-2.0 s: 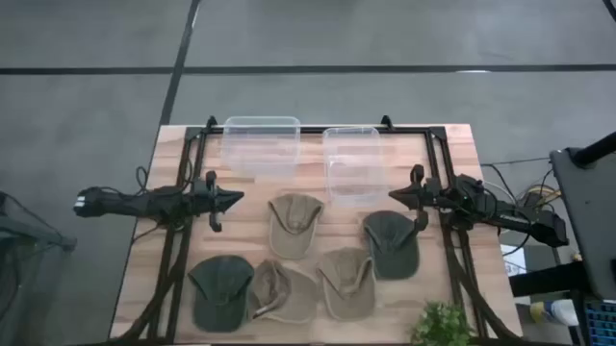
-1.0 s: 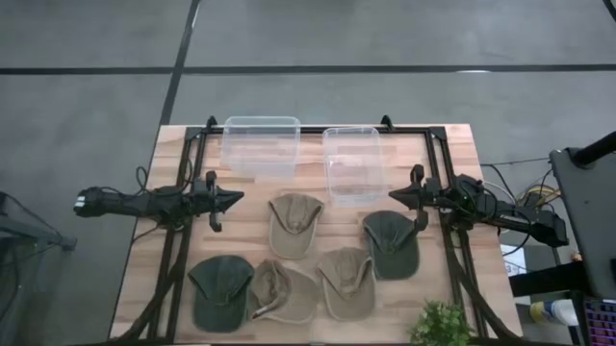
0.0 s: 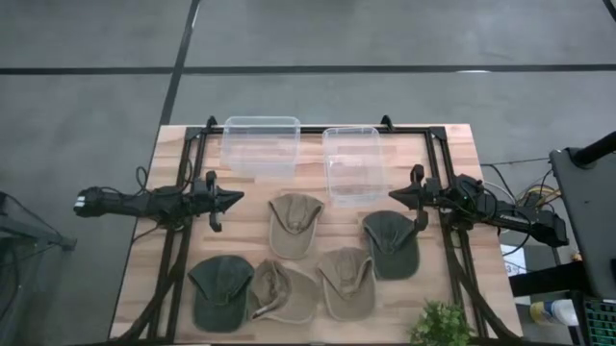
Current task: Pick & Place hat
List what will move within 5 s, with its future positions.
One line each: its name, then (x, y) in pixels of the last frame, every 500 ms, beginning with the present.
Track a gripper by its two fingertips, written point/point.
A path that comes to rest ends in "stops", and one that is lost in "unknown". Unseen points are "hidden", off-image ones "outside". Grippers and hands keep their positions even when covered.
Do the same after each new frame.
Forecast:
robot's right gripper: (389, 194)/(389, 194) (389, 194)/(389, 194) (395, 206)/(395, 206) (400, 212)/(399, 211) (402, 219)/(403, 215) (410, 231)/(417, 228) (419, 253)/(427, 248) (415, 252)/(422, 246) (408, 249)/(408, 249) (419, 244)/(419, 244) (419, 237)/(419, 237)

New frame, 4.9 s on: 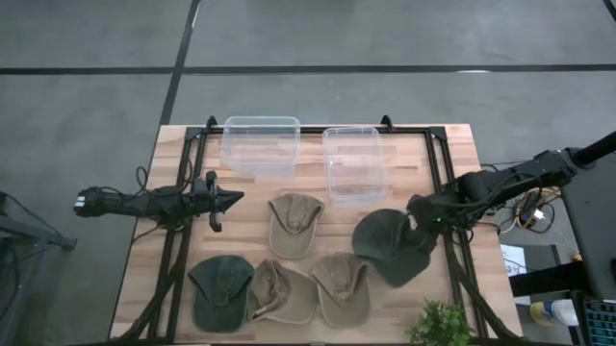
dark green cap: (391, 246) (379, 187) (366, 150) (353, 147) (351, 157) (350, 167) stops
robot's left gripper: (243, 196)/(243, 196) (243, 196)/(243, 196) (243, 196)/(243, 196) (243, 196)/(243, 196) (243, 196)/(243, 196) (243, 196)/(243, 196) (243, 196)/(243, 196) (243, 196)/(243, 196) (243, 196)/(243, 196) (243, 196)/(243, 196) (239, 183)/(239, 183)
robot's right gripper: (420, 239)/(420, 239) (405, 193)/(405, 193) (396, 147)/(396, 147) (380, 154)/(380, 154) (376, 158)/(376, 158) (371, 161)/(381, 155) (370, 160)/(379, 152) (376, 159)/(376, 158) (377, 180)/(377, 180) (372, 220)/(372, 220) (368, 239)/(368, 239)

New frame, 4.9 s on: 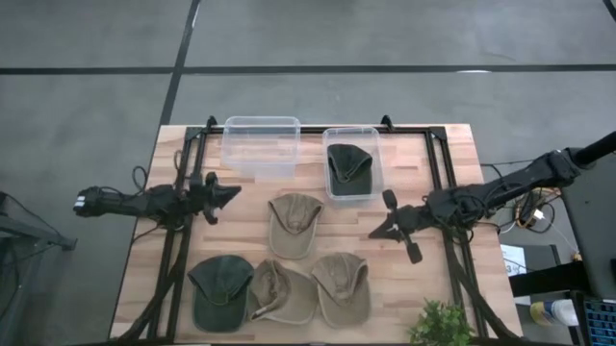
dark green cap: (220, 292) (220, 292) (220, 292) (220, 292) (220, 292) (220, 292) (219, 292) (220, 285) (235, 252) (249, 234) (264, 218)
robot's left gripper: (241, 189)/(241, 189) (232, 171)/(232, 171) (245, 177)/(249, 181) (261, 220)/(266, 229) (246, 257)/(256, 264) (245, 275)/(255, 281) (246, 278)/(251, 282) (244, 271)/(244, 271) (246, 234)/(246, 234) (262, 200)/(262, 200) (268, 189)/(268, 189)
robot's right gripper: (368, 238)/(368, 238) (369, 241)/(368, 241) (368, 240)/(368, 240) (367, 238)/(367, 238) (368, 239)/(368, 238) (368, 239)/(368, 239) (368, 239)/(368, 239) (368, 239)/(368, 239) (362, 232)/(362, 232) (340, 237)/(338, 225) (300, 238)/(302, 222)

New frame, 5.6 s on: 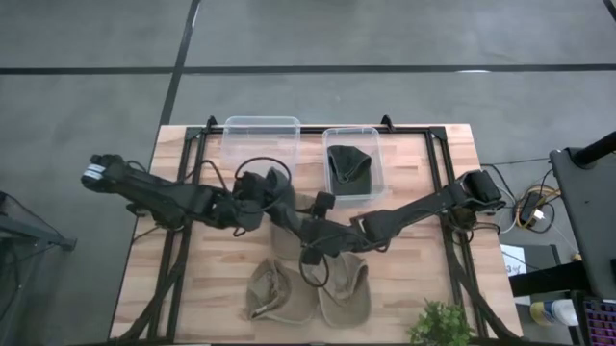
dark green cap: (281, 200) (277, 200) (270, 216) (270, 236) (286, 214) (324, 161) (348, 143) (350, 149) (349, 156) (350, 159) (350, 162)
robot's left gripper: (284, 190)/(284, 190) (287, 191)/(288, 191) (289, 194)/(290, 195) (284, 180)/(291, 188) (285, 177)/(292, 186) (290, 183)/(296, 195) (290, 191)/(296, 202) stops
robot's right gripper: (291, 227)/(296, 211) (295, 218)/(299, 208) (297, 214)/(297, 214) (299, 224)/(299, 224) (309, 207)/(309, 207) (357, 161)/(357, 160) (381, 147)/(381, 147) (374, 156)/(374, 156) (366, 162)/(372, 160) (369, 159)/(380, 155) (370, 197)/(376, 188)

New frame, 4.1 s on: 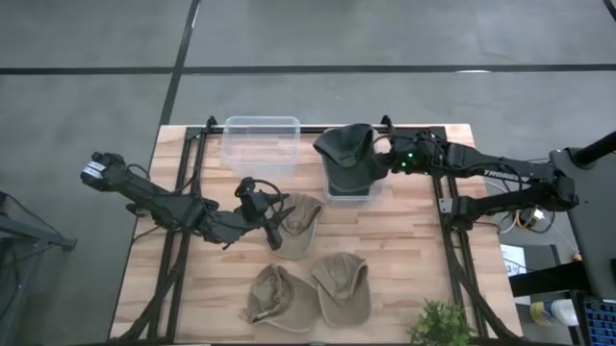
tan cap: (342, 288) (342, 288) (342, 288) (342, 288) (342, 290) (342, 294) (342, 294) (339, 276) (342, 239) (351, 193) (358, 167)
robot's left gripper: (289, 195)/(295, 206) (288, 195)/(294, 206) (288, 196)/(294, 206) (288, 196)/(294, 206) (288, 196)/(294, 206) (287, 197)/(293, 207) (287, 198)/(293, 208) (287, 199)/(293, 209) (287, 199)/(293, 209) (290, 205)/(295, 215) (303, 204)/(307, 216)
robot's right gripper: (366, 160)/(375, 158) (371, 160)/(382, 155) (371, 210)/(376, 201) (369, 263)/(378, 251) (368, 289)/(379, 276) (365, 296)/(373, 285) (368, 289)/(368, 289) (367, 273)/(367, 273) (370, 243)/(370, 243) (380, 198)/(380, 198) (383, 183)/(383, 183)

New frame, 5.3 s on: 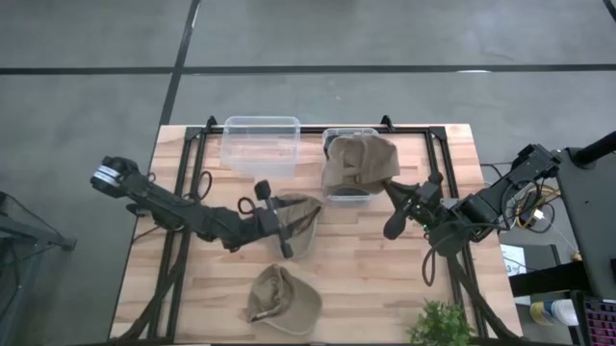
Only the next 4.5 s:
tan cap: (359, 164) (354, 166) (349, 168) (337, 163) (319, 157) (282, 123) (271, 136) (269, 142) (267, 148) (266, 151)
robot's left gripper: (307, 199)/(312, 212) (312, 189)/(317, 202) (314, 187)/(318, 195) (312, 182)/(313, 182) (280, 163)/(280, 164) (244, 126)/(244, 127) (242, 122)/(243, 123) (252, 131)/(252, 132) (247, 122)/(248, 126) (243, 119)/(246, 128)
robot's right gripper: (383, 182)/(383, 182) (377, 186)/(377, 185) (373, 189)/(373, 189) (371, 193)/(372, 191) (359, 220)/(366, 204) (360, 241)/(363, 224) stops

